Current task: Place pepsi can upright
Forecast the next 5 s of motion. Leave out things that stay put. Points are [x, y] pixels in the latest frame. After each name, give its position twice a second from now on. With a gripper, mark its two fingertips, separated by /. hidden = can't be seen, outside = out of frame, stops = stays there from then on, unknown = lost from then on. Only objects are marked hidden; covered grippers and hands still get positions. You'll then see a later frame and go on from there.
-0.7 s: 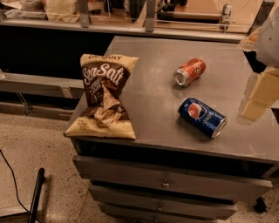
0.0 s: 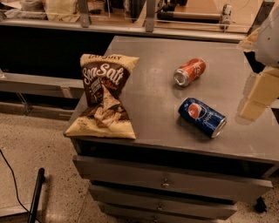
blue Pepsi can: [203, 118] [203, 118] [203, 118] [203, 118] [203, 118] [203, 119] [205, 117] [209, 104] [215, 90] [220, 79] [222, 78]
robot gripper: [242, 122]/[238, 47] [210, 125]/[216, 66] [187, 130]/[200, 79] [176, 133]/[193, 88] [175, 132]/[197, 93] [177, 130]/[200, 99] [185, 123]/[198, 105] [186, 109]/[200, 91] [192, 94]/[205, 75] [199, 83]/[210, 63] [206, 78]/[214, 60]

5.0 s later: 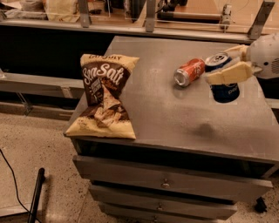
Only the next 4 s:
blue Pepsi can: [222, 78] [223, 75] [227, 81] [231, 90] [234, 97] [233, 100] [232, 104] stops
robot gripper: [206, 78]/[214, 60] [210, 74]/[218, 55] [216, 78]/[223, 59] [221, 86]/[228, 68] [224, 94]/[231, 75] [226, 106]/[232, 75] [229, 119]/[234, 75] [232, 127]/[238, 73] [238, 123]/[247, 68]

